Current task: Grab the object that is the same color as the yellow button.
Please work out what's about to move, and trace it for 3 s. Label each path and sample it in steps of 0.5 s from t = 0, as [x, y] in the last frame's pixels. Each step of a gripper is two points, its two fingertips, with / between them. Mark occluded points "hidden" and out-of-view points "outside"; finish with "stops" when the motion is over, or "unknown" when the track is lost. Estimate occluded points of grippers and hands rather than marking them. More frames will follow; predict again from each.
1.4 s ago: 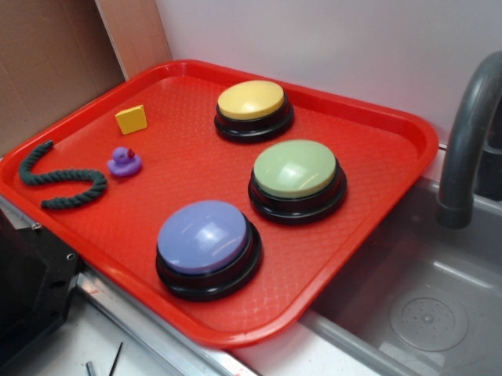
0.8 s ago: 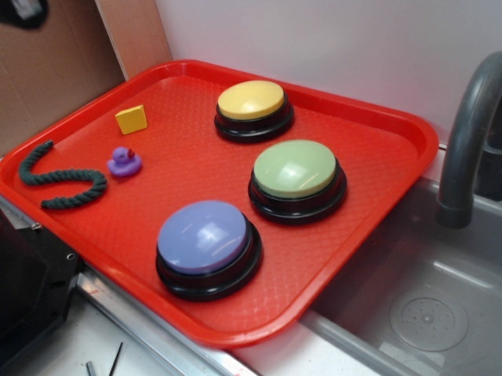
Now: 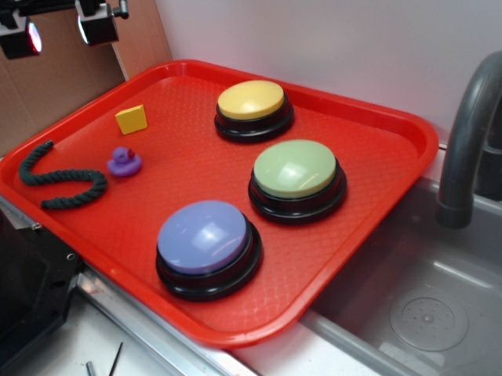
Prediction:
yellow block: [131, 119] [131, 119] [131, 119] [127, 120] [122, 123] [100, 88] [67, 28]
robot's right gripper: [36, 53]/[99, 42] [36, 53]/[99, 41] [76, 90]/[131, 75] [98, 124]/[147, 110] [109, 130]/[151, 114] [94, 113]/[133, 102] [59, 33]/[107, 26]

